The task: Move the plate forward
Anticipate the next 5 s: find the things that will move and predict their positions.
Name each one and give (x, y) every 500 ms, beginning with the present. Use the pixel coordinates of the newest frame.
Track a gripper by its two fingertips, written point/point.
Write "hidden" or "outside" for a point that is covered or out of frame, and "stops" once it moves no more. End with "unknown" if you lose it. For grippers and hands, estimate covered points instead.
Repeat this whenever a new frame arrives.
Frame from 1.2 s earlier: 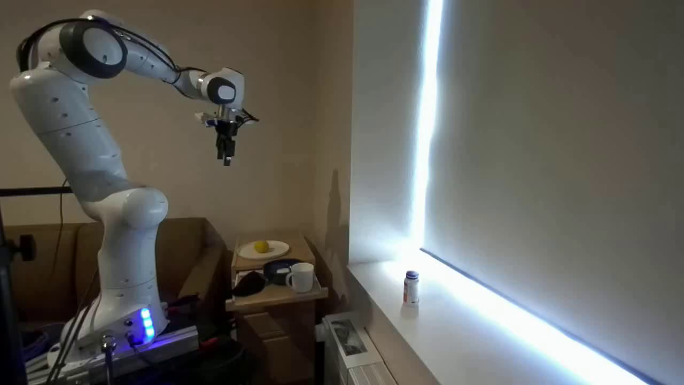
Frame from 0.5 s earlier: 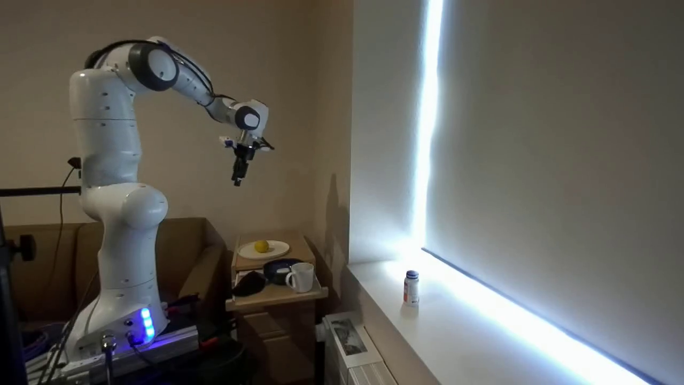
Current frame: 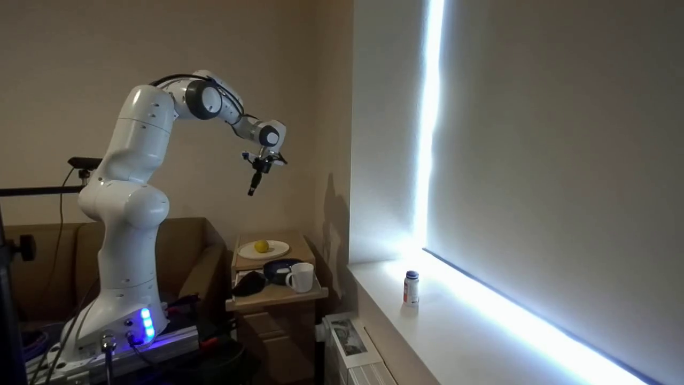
gripper: (251, 196)/(252, 193) (255, 205)/(261, 202) (257, 220)/(267, 217) (262, 226)/(275, 224) (269, 238)/(286, 237) (270, 241)/(286, 238) (276, 246)/(293, 243) (276, 249)/(293, 247) (279, 254)/(296, 252) stops

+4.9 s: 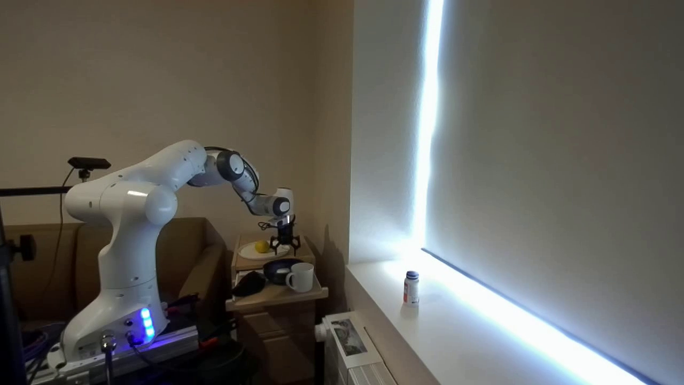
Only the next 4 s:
white plate: (264, 249) (269, 250) (274, 251) (278, 252) stops
yellow lemon: (262, 247) (267, 248) (273, 249) (277, 249) stops
gripper: (277, 257)/(295, 256) (284, 258)/(301, 257) (288, 257)/(305, 258) (297, 258)/(313, 258) (300, 257)/(316, 257) (300, 257)/(316, 256) (301, 252)/(316, 253) (303, 252)/(318, 252) (311, 251)/(326, 251)

